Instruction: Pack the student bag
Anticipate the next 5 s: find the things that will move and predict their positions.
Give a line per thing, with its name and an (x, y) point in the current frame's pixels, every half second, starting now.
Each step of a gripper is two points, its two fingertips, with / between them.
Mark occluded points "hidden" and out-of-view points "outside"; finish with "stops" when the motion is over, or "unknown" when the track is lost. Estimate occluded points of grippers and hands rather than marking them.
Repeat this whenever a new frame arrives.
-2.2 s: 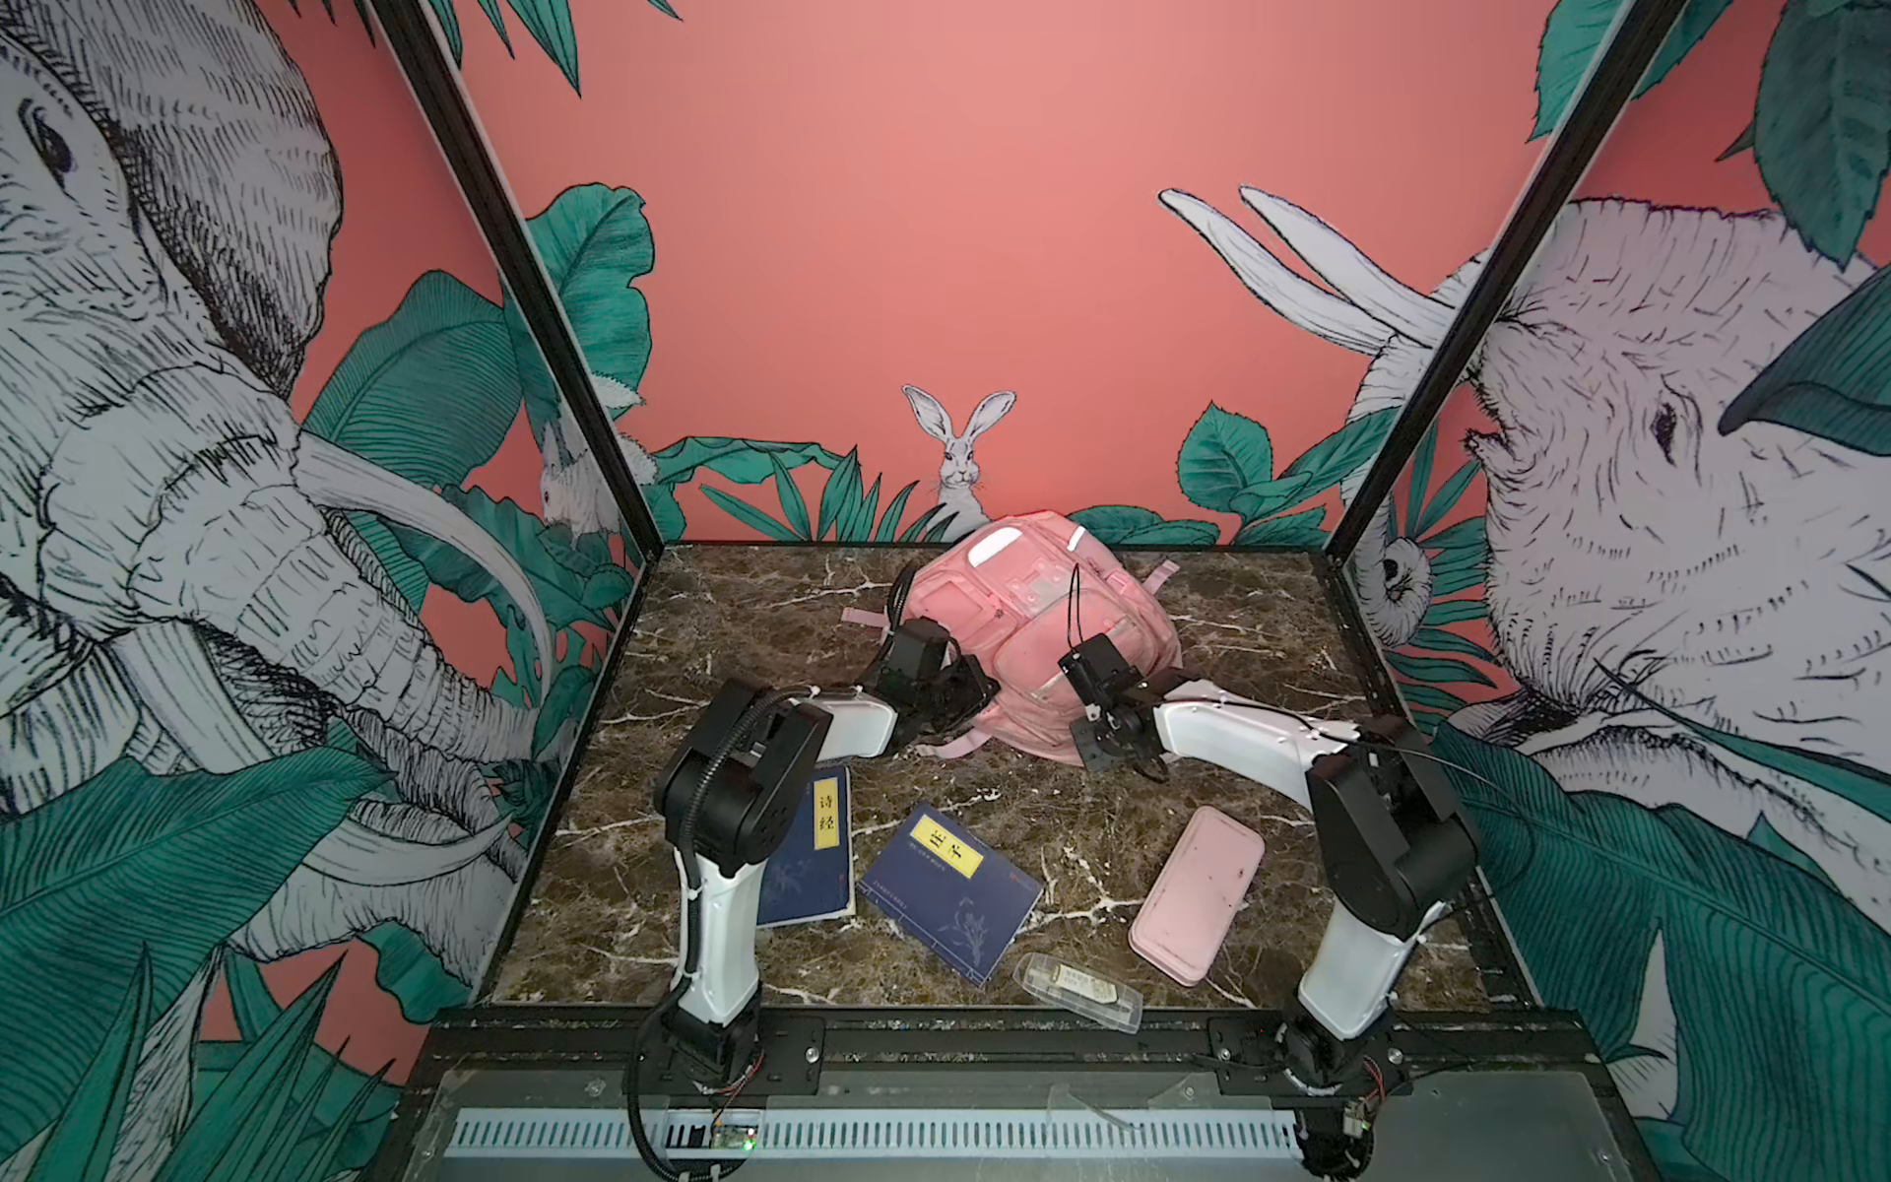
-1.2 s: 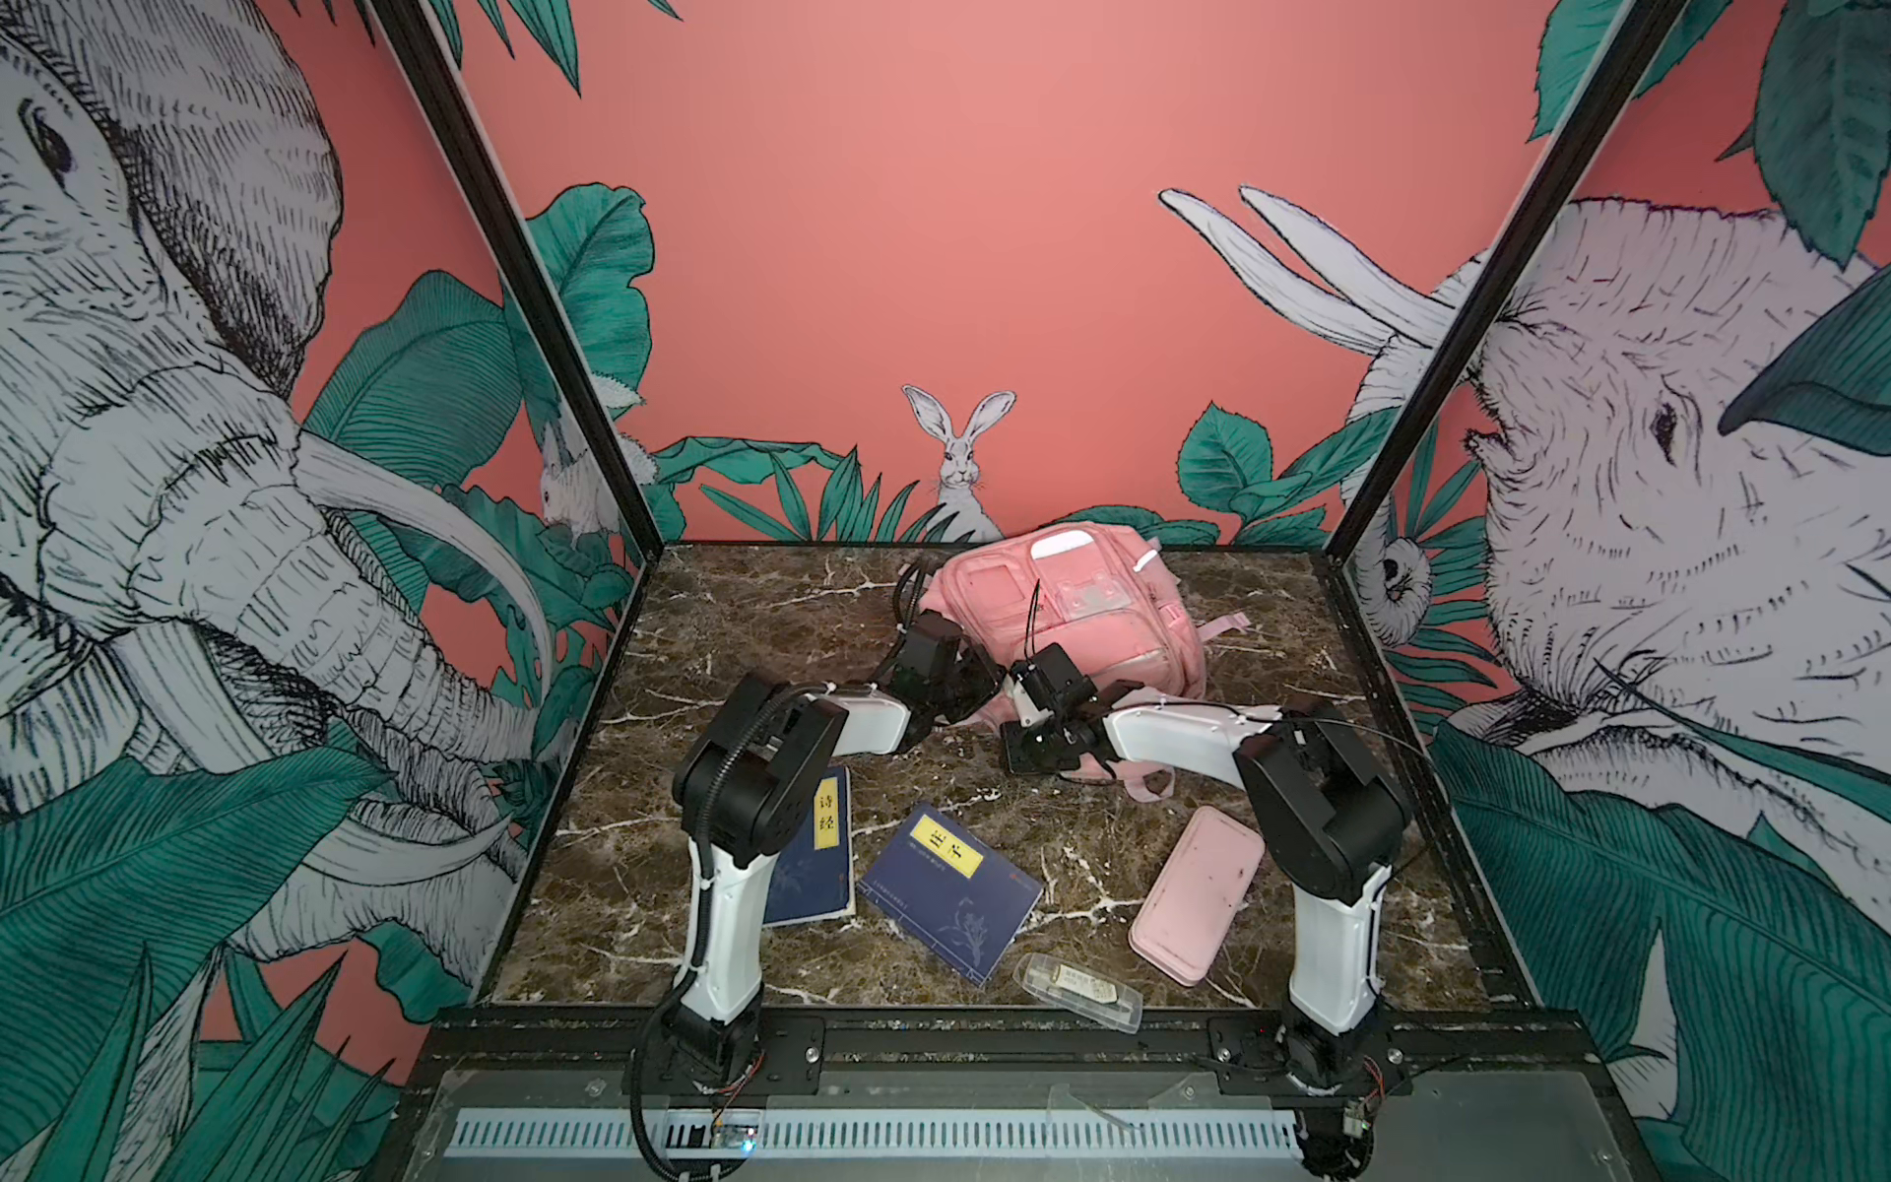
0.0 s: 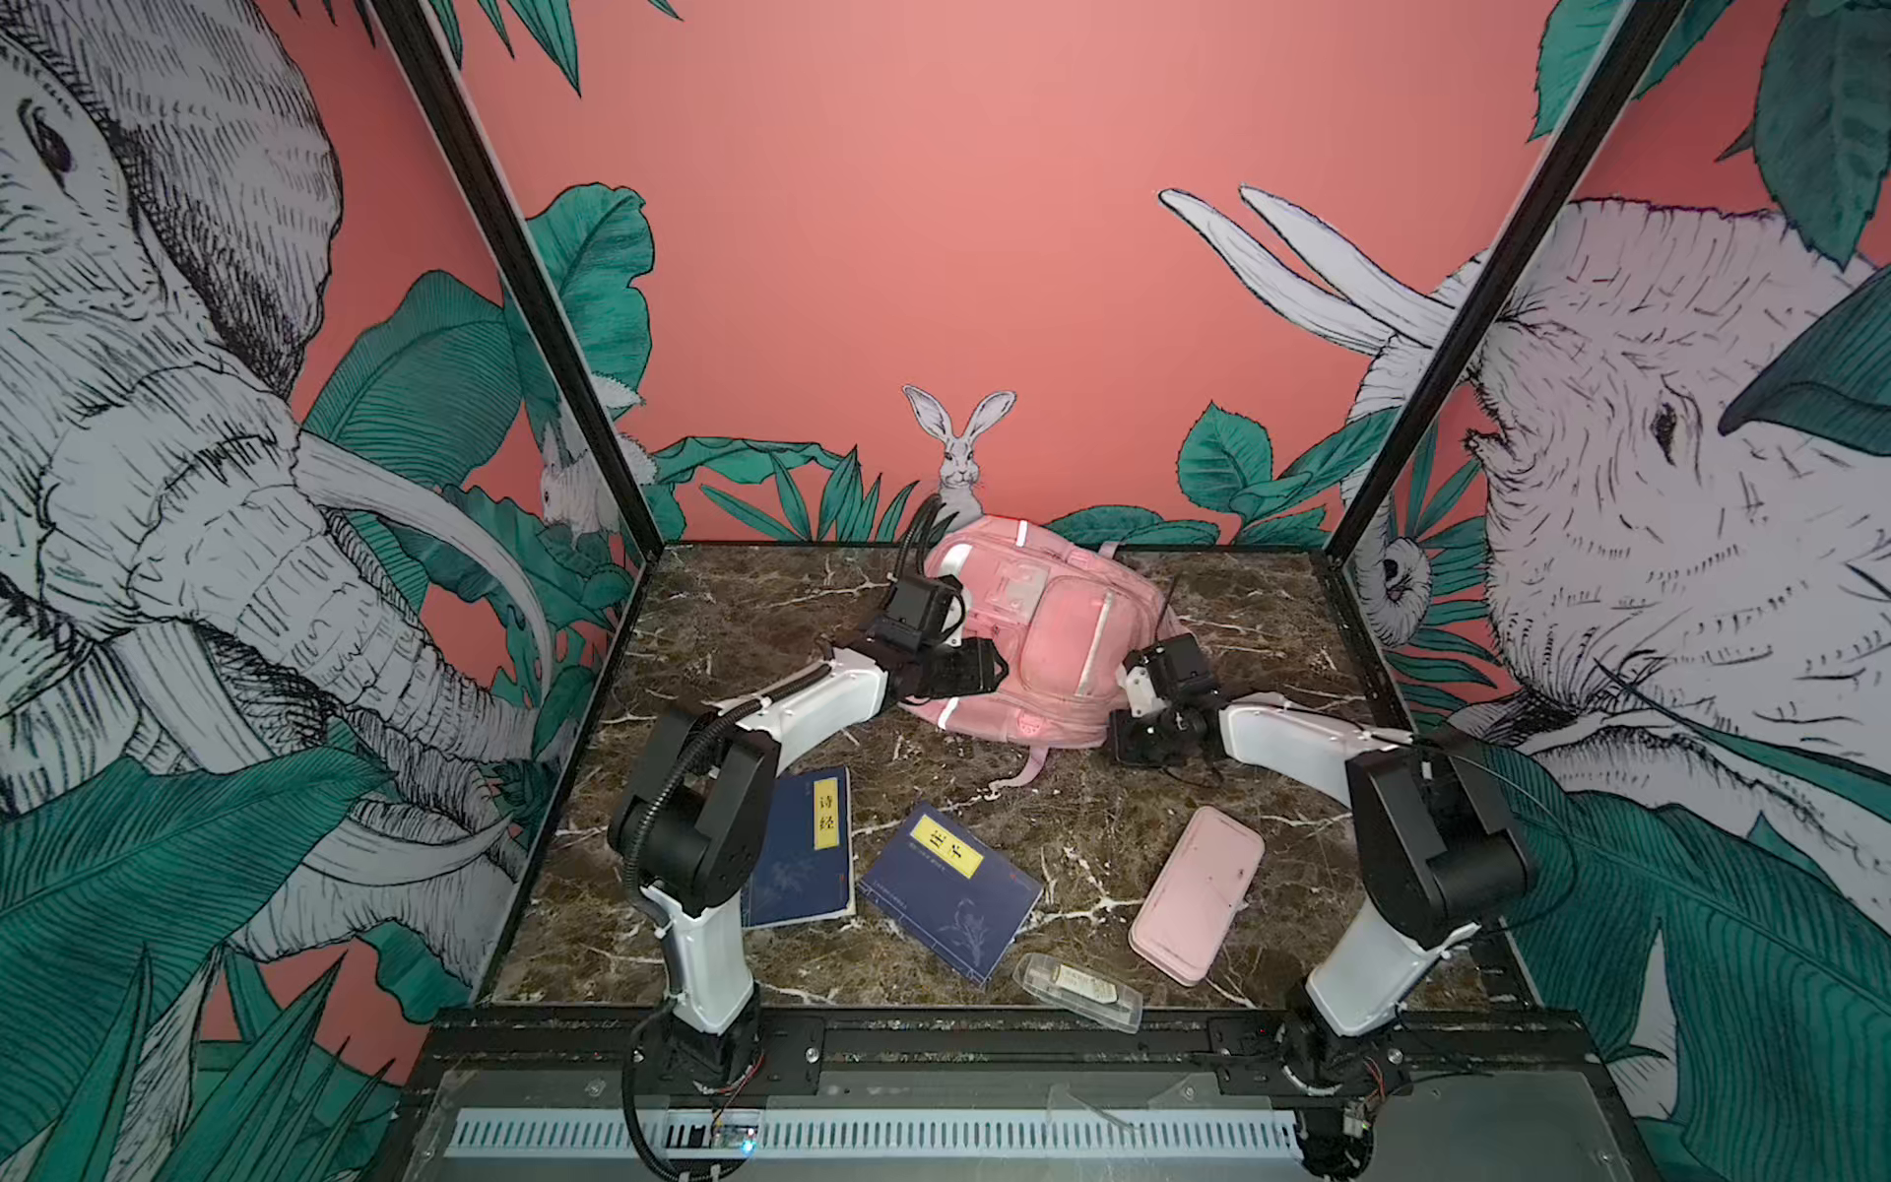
robot's left gripper: (976, 673)/(1008, 667) (863, 656)/(897, 643) (904, 652)/(909, 649) (906, 655)/(908, 654) (903, 665)/(905, 663) (902, 659)/(903, 657) (875, 654)/(902, 633) (875, 682)/(920, 665) (894, 849)/(943, 838) (885, 962)/(935, 946) (932, 921)/(973, 907)
robot's right gripper: (1102, 752)/(1107, 752) (1086, 755)/(1092, 756) (1082, 755)/(1088, 755) (1013, 778)/(1019, 778) (971, 740)/(977, 740) (986, 760)/(1004, 761) (1030, 749)/(1090, 751) (1027, 777)/(1085, 772) (980, 842)/(1021, 817) (975, 871)/(1005, 849) (987, 865)/(1014, 851)

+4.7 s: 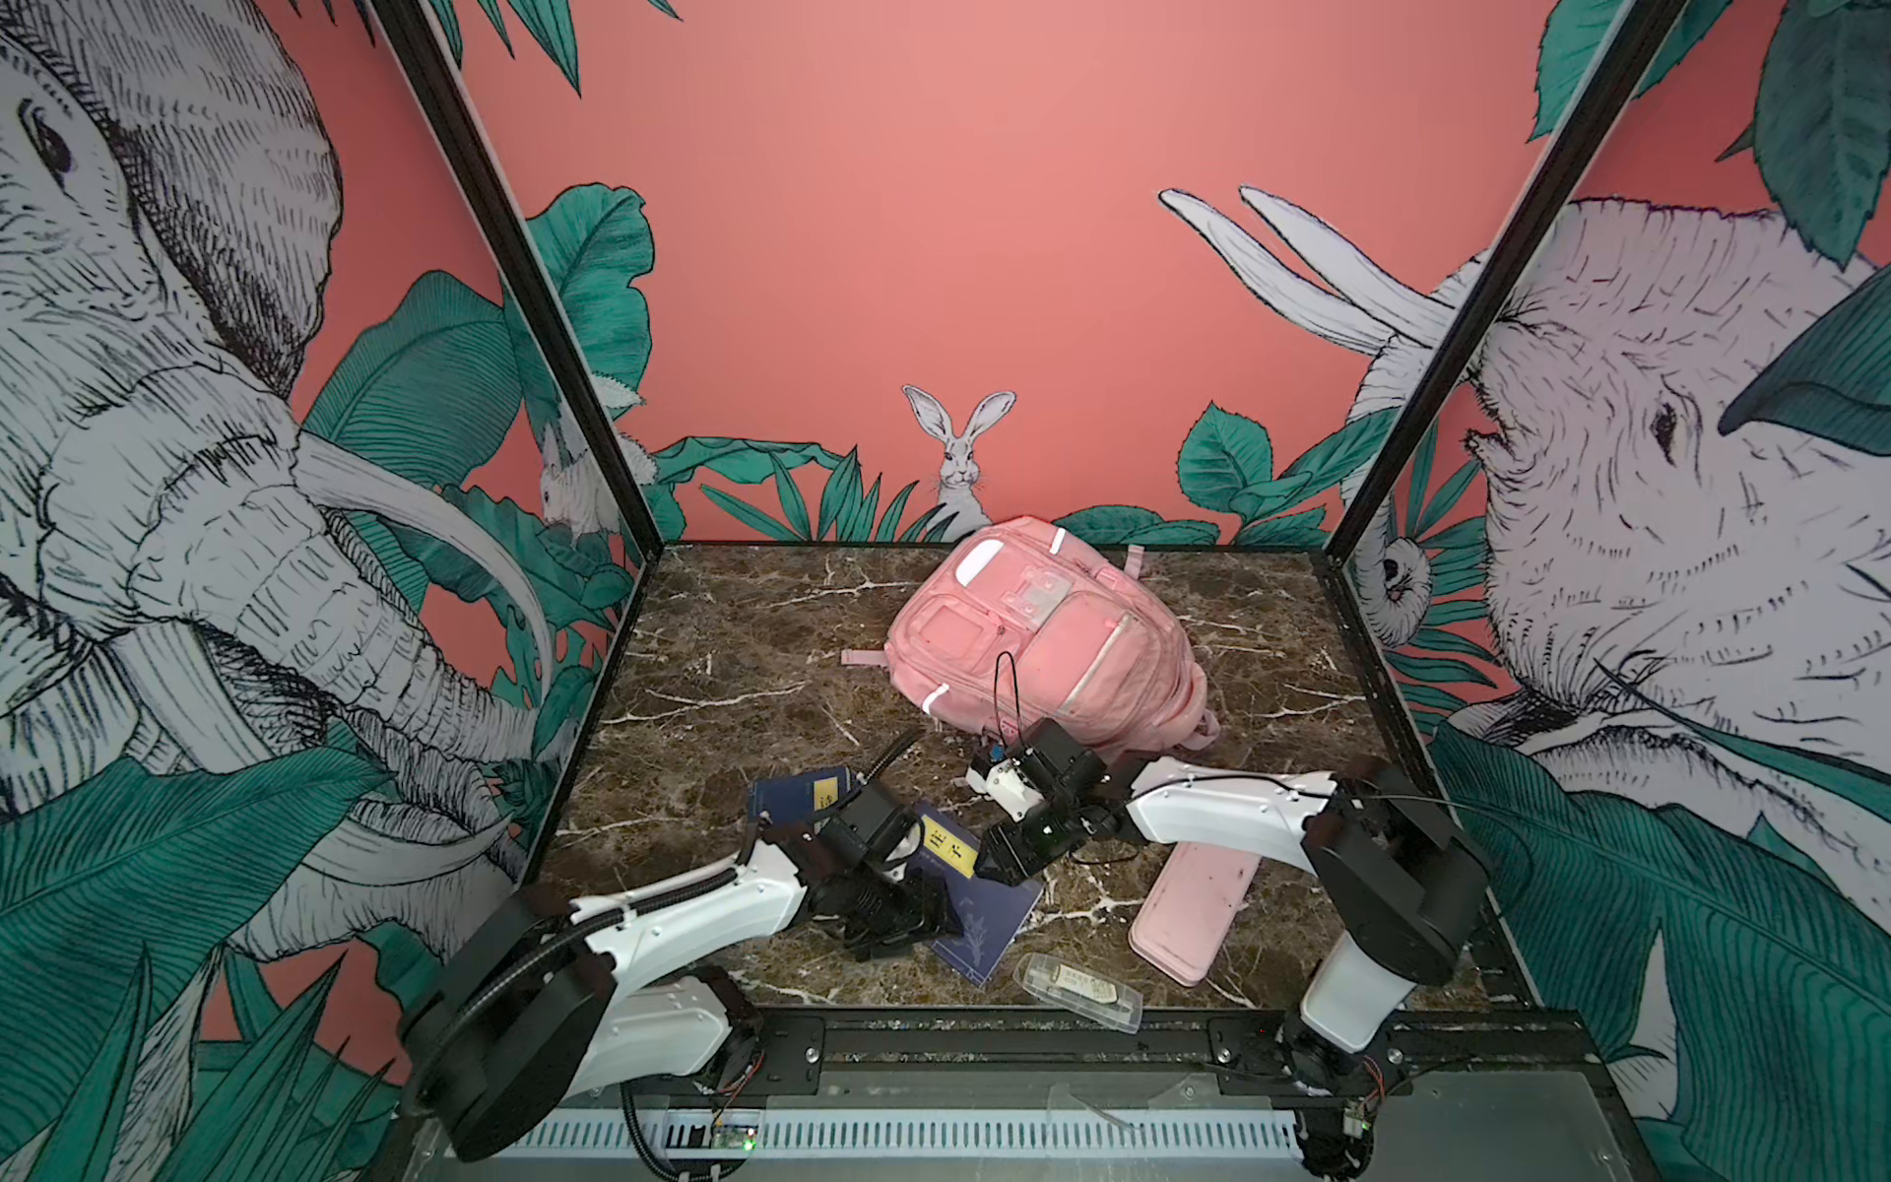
blue book with yellow label: (954, 889) (960, 839) (967, 835) (966, 824) (958, 811) (978, 759) (1017, 707) (1037, 700) (1056, 694) (1093, 683) (1182, 674)
robot's left gripper: (913, 951)/(959, 934) (910, 865)/(947, 847) (913, 841)/(949, 826) (924, 836)/(952, 824) (960, 828)/(972, 824) (970, 773)/(973, 772) (1013, 720)/(1015, 720) (1037, 711)/(1037, 710) (1046, 708)/(1047, 707) (1022, 688)/(1037, 680) (1039, 667)/(1074, 677)
robot's right gripper: (976, 873)/(1003, 856) (984, 861)/(1013, 849) (994, 851)/(1025, 840) (1002, 848)/(1018, 842) (984, 845)/(1000, 840) (1016, 836)/(1059, 825) (1035, 742)/(1071, 740) (1042, 709)/(1058, 715) (1056, 697)/(1060, 699) (1099, 687)/(1101, 688) (1186, 674)/(1189, 677)

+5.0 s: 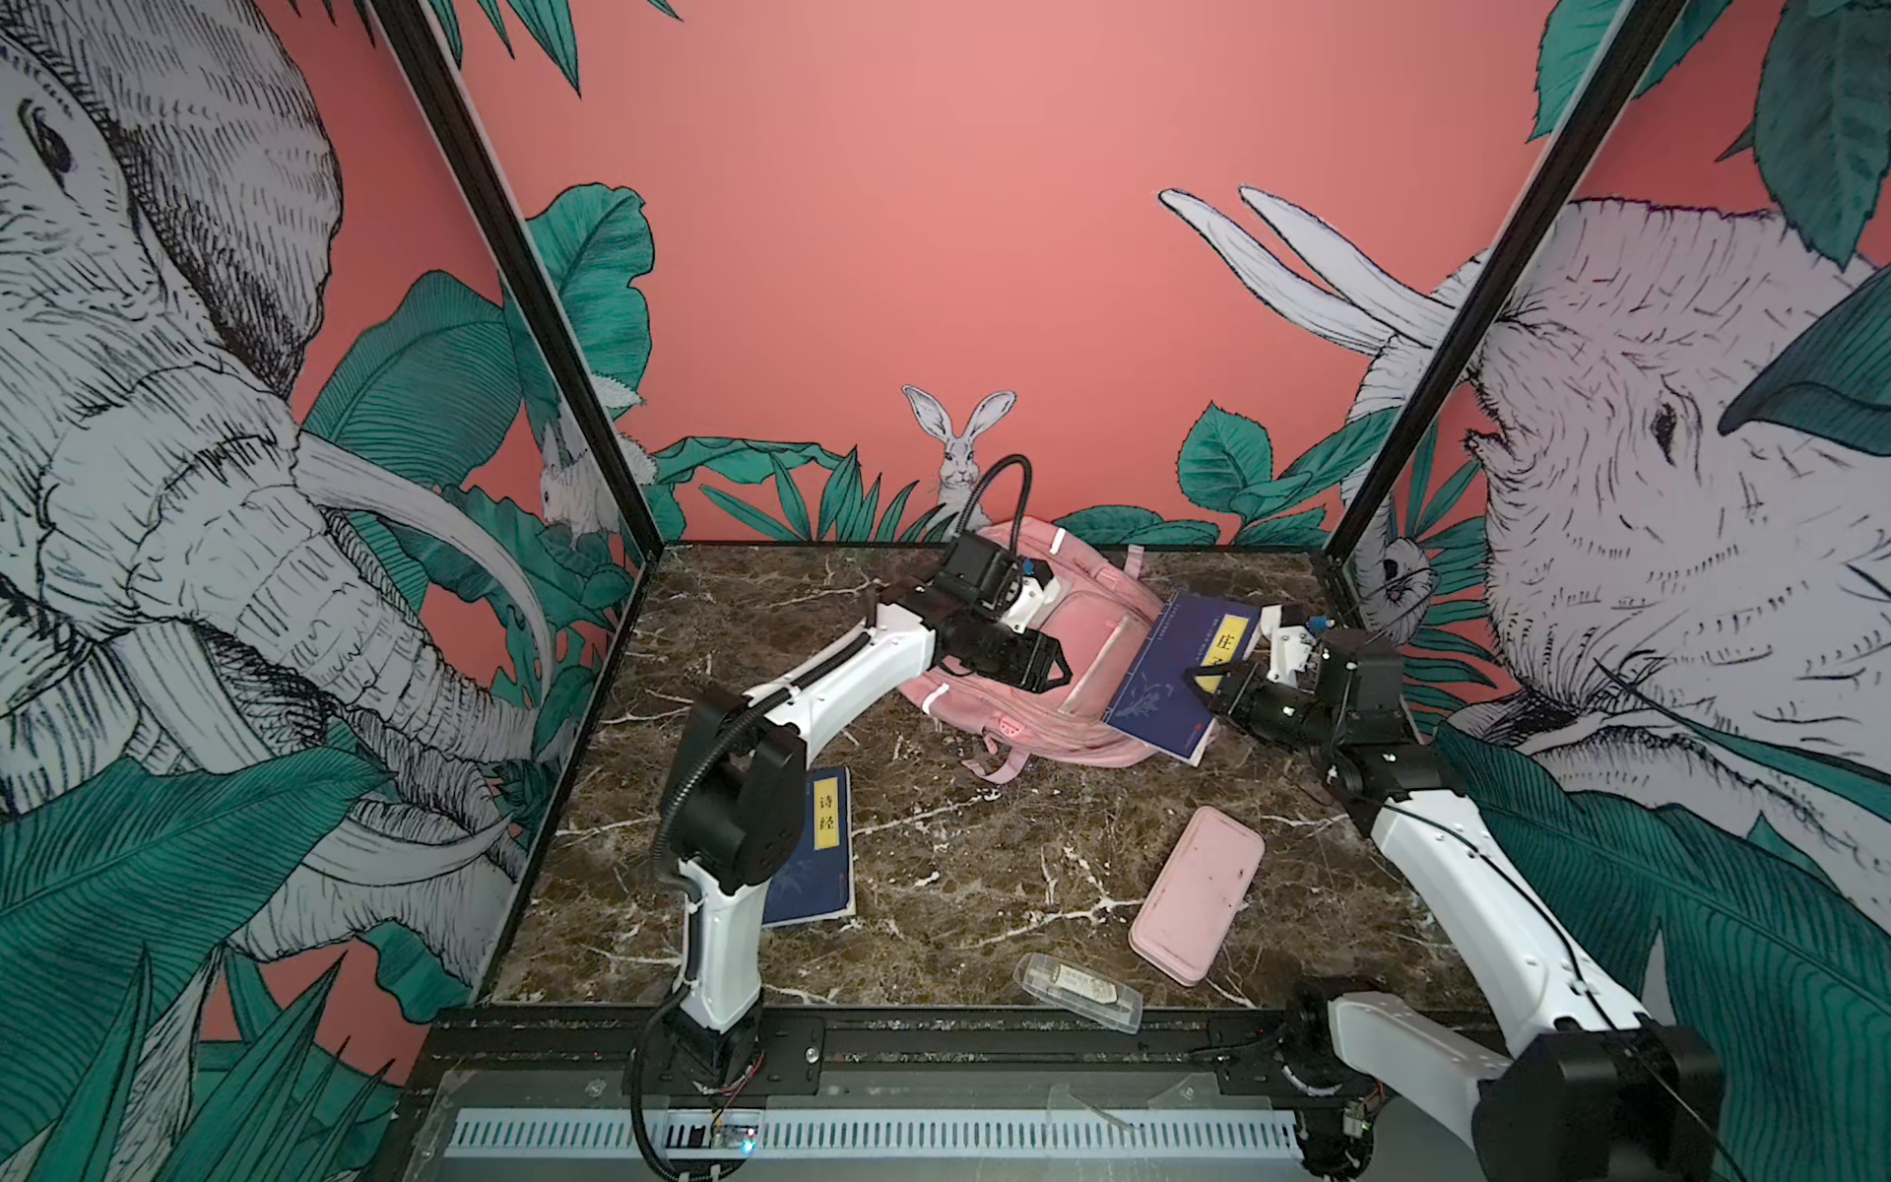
blue book with yellow label: (1182, 674) (1235, 703) (1229, 702) (1223, 701) (1217, 700) (1156, 669) (1100, 651) (1075, 653) hidden hidden hidden
robot's left gripper: (1039, 667)/(1074, 677) (1093, 693)/(1130, 718) (1079, 689)/(1105, 714) (1092, 683)/(1093, 685) (1063, 616)/(1064, 617) (1069, 603)/(1071, 603) (1066, 596)/(1068, 597) (1066, 599)/(1067, 599) (1011, 614)/(1060, 622) (860, 716)/(916, 717) (780, 810)/(838, 786)
robot's right gripper: (1186, 674)/(1189, 677) (1236, 700)/(1241, 703) (1242, 708)/(1246, 711) (1231, 710)/(1235, 712) (1218, 698)/(1222, 701) (1174, 672)/(1177, 676) (1081, 604)/(1086, 615) (1112, 621)/(1150, 660) (1145, 699)/(1193, 736) (1064, 738)/(1111, 746) (971, 765)/(1017, 758)

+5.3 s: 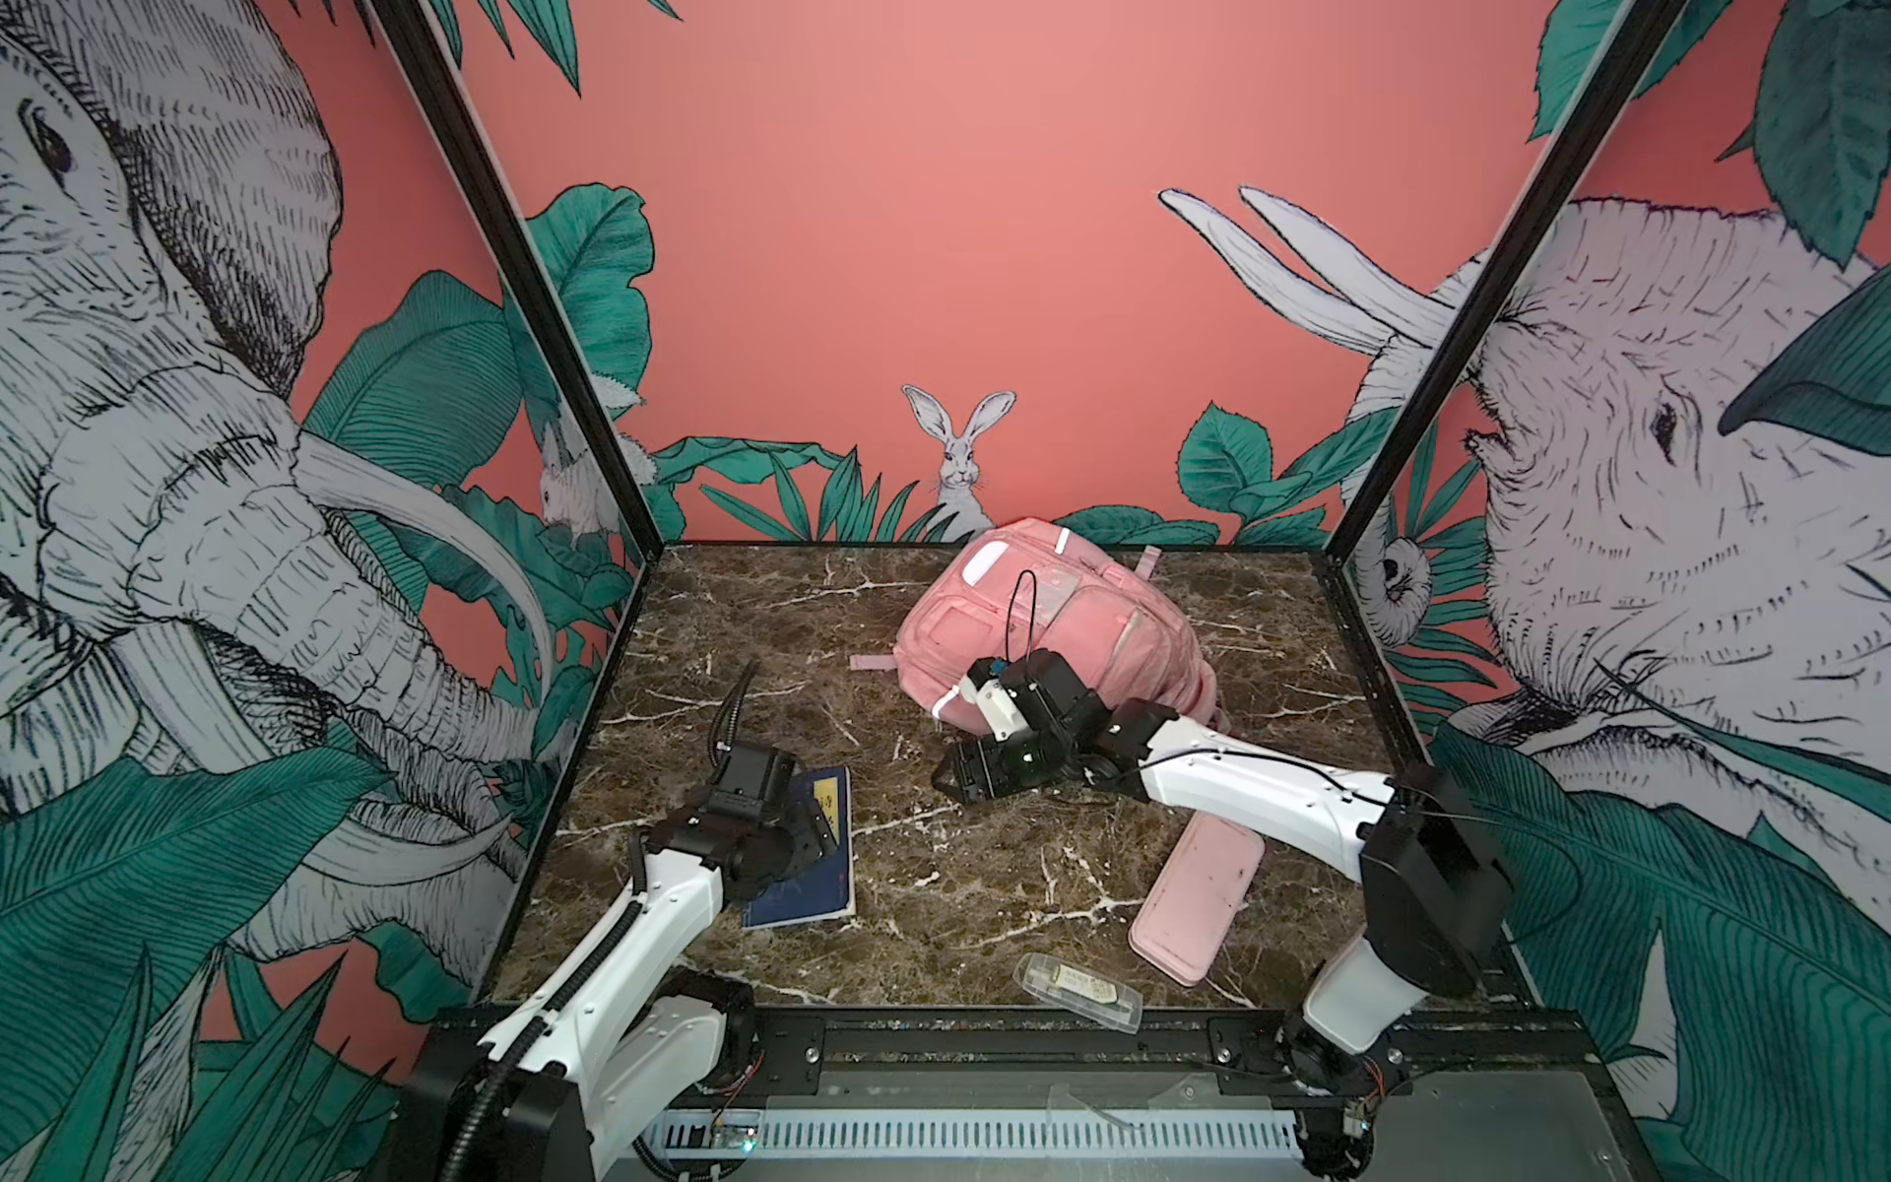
blue book with yellow label: (798, 845) (798, 845) (798, 845) (811, 842) (844, 835) (890, 831) (935, 824) (952, 824) (960, 826) (953, 837) (951, 839)
robot's left gripper: (771, 868)/(826, 834) (758, 875)/(811, 840) (701, 849)/(749, 806) (736, 856)/(778, 817) (797, 832)/(835, 800) (846, 822)/(883, 795) (886, 830)/(924, 809) (903, 852)/(941, 836) (919, 856)/(946, 846) (939, 822)/(962, 816) (883, 880)/(922, 863)
robot's right gripper: (932, 784)/(978, 771) (903, 810)/(949, 794) (891, 806)/(937, 788) (891, 810)/(931, 797) (891, 820)/(920, 814) (919, 811)/(950, 808) (954, 782)/(978, 782) (965, 796)/(992, 795) (974, 799)/(992, 798) (961, 806)/(978, 804) (961, 806)/(978, 804)

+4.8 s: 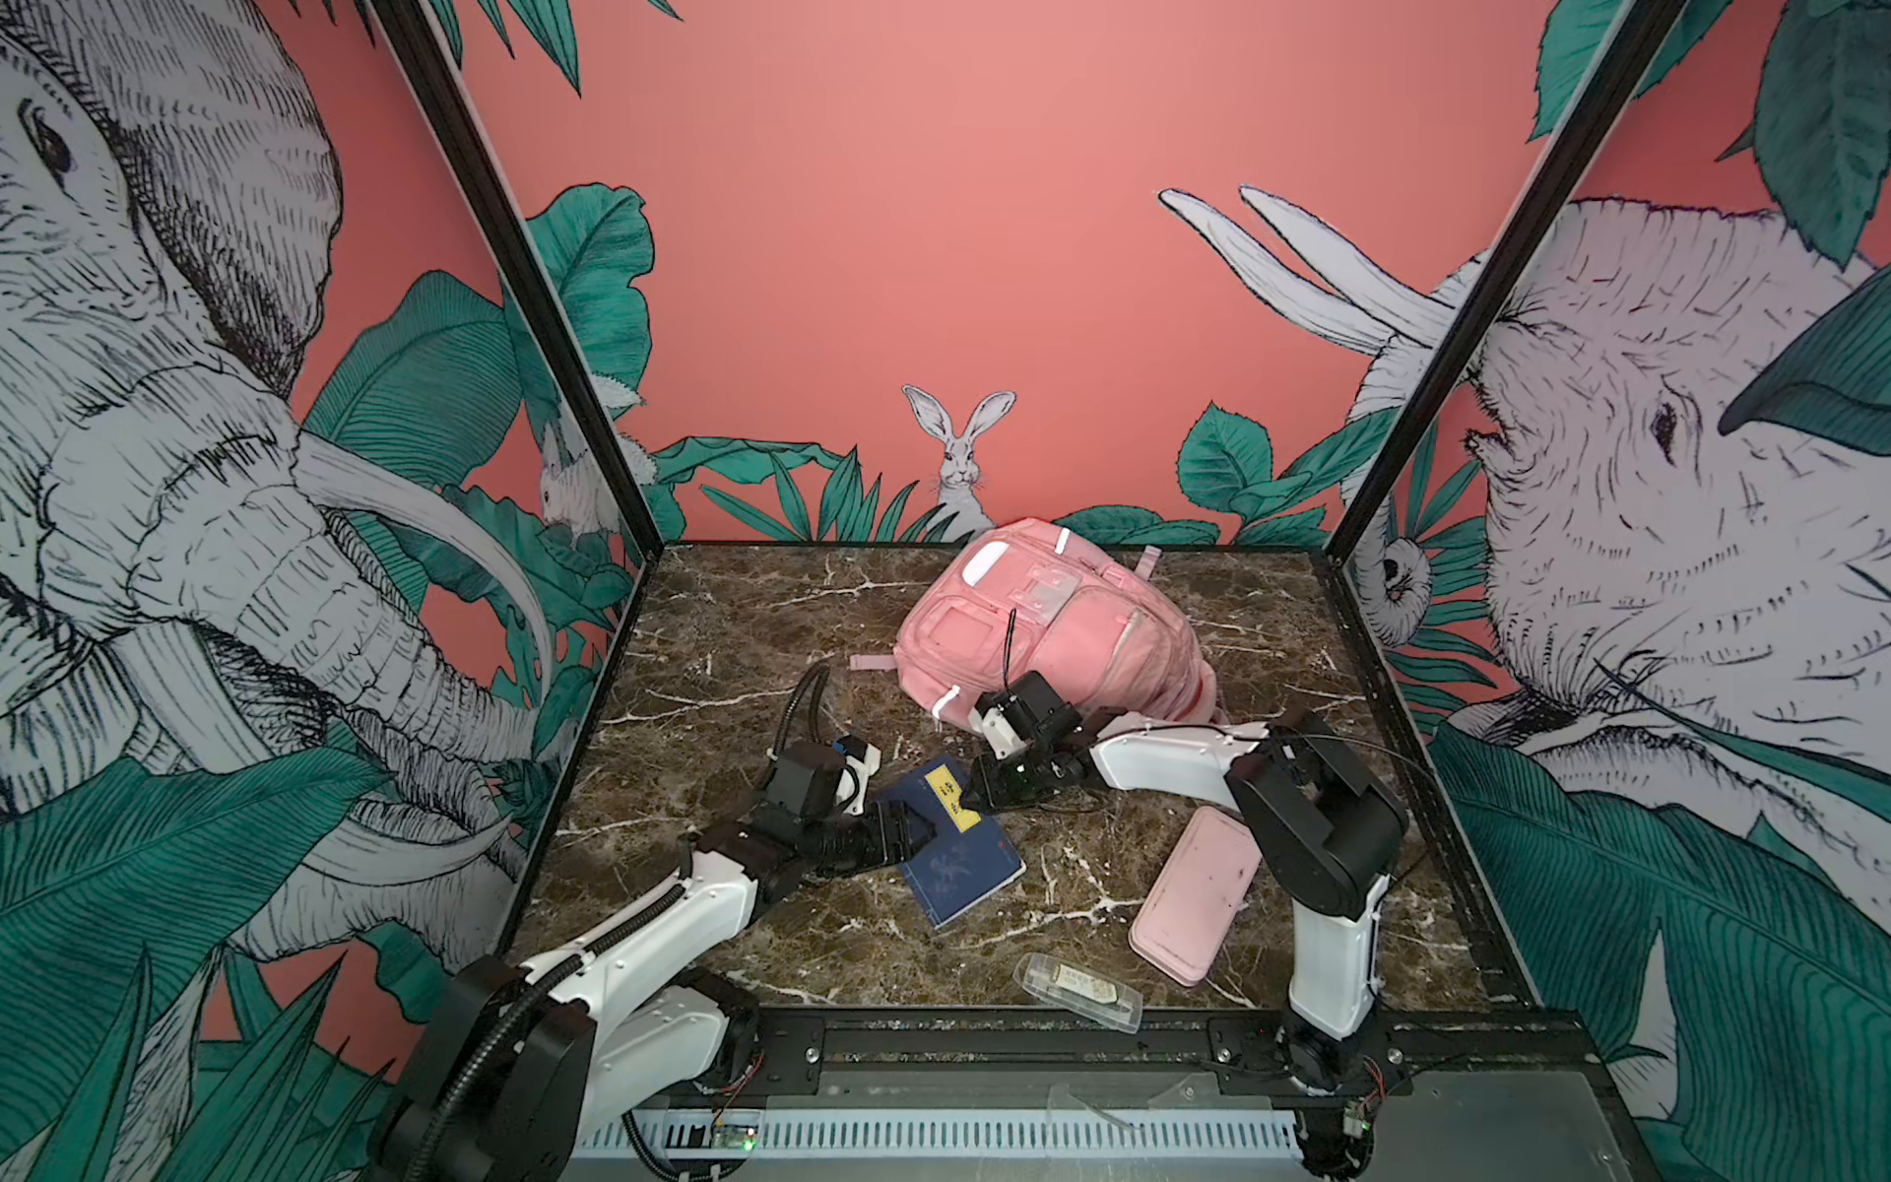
blue book with yellow label: (951, 839) (951, 839) (960, 830) (957, 821) (963, 801) (951, 786) (932, 791) (925, 793) (916, 790) (921, 751) (949, 652)
robot's left gripper: (899, 847)/(936, 835) (899, 872)/(933, 854) (917, 859)/(943, 839) (919, 847)/(943, 829) (927, 814)/(946, 798) (949, 770)/(963, 762) (922, 808)/(954, 798) (904, 809)/(930, 805) (894, 804)/(909, 801) (901, 758)/(903, 757) (933, 657)/(934, 655)
robot's right gripper: (961, 806)/(978, 804) (961, 807)/(977, 805) (968, 796)/(983, 795) (971, 791)/(986, 790) (978, 782)/(993, 780) (956, 812)/(971, 810) (952, 820)/(966, 817) (950, 822)/(968, 819) (950, 825)/(969, 821) (989, 815)/(1024, 814) (1041, 714)/(1072, 722)

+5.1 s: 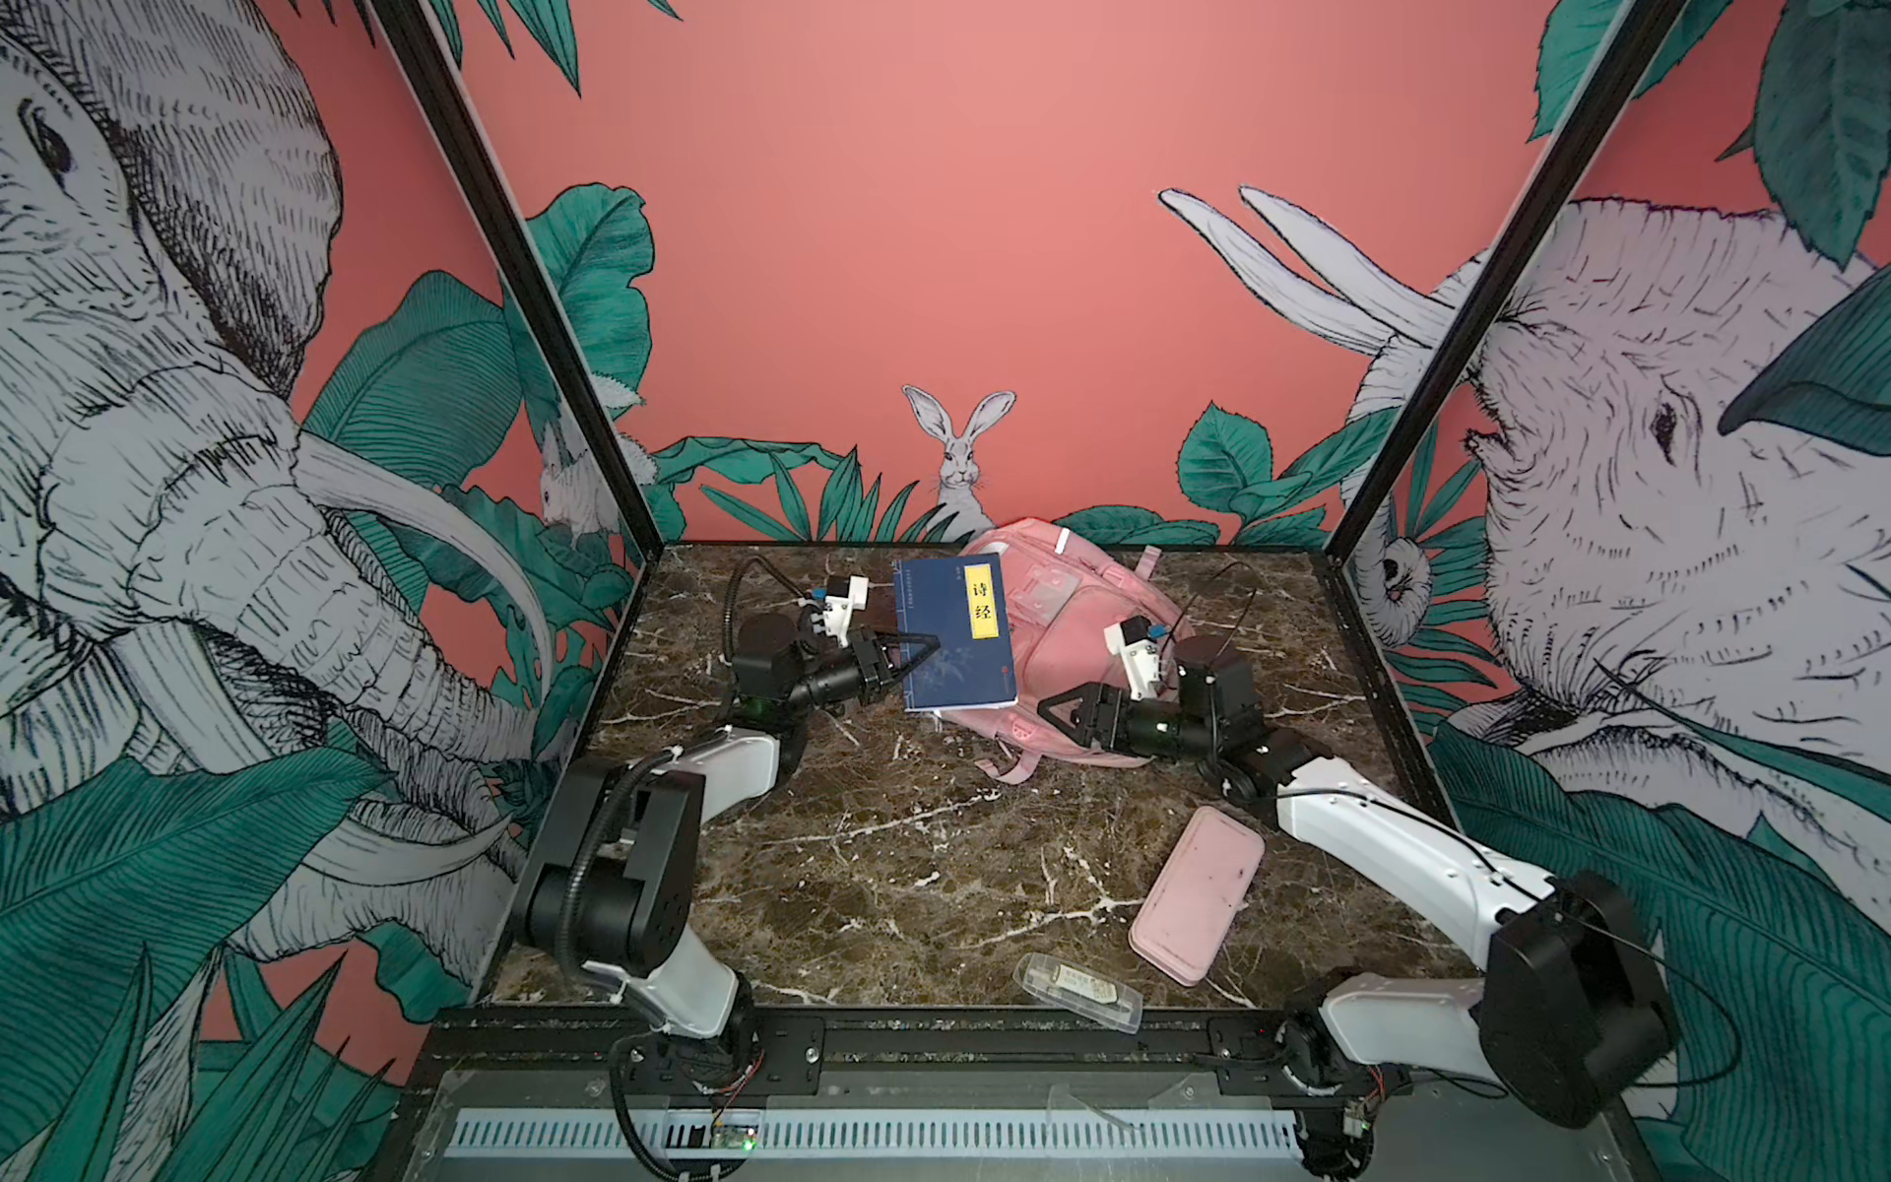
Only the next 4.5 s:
blue book with yellow label: (954, 632) (1016, 641) (1040, 668) (1070, 673) (1157, 687) (1230, 719) (1239, 737) (1238, 742) (1212, 717) (1170, 677)
robot's left gripper: (940, 651)/(940, 649) (1000, 659)/(1000, 658) (1018, 679)/(1018, 678) (1018, 684)/(1024, 679) (1006, 659)/(1042, 657) (1115, 664)/(1160, 703) (1090, 671)/(1118, 702) (1106, 680)/(1107, 681) (1078, 610)/(1079, 610) (1086, 620)/(1087, 621)
robot's right gripper: (1039, 709)/(1068, 717) (1041, 669)/(1063, 681) (1046, 646)/(1053, 655) (1066, 657)/(1067, 659) (1189, 659)/(1191, 661) (1246, 708)/(1250, 711) (1259, 729)/(1263, 731) (1255, 724)/(1258, 726) (1232, 702)/(1234, 705) (1188, 664)/(1189, 668)

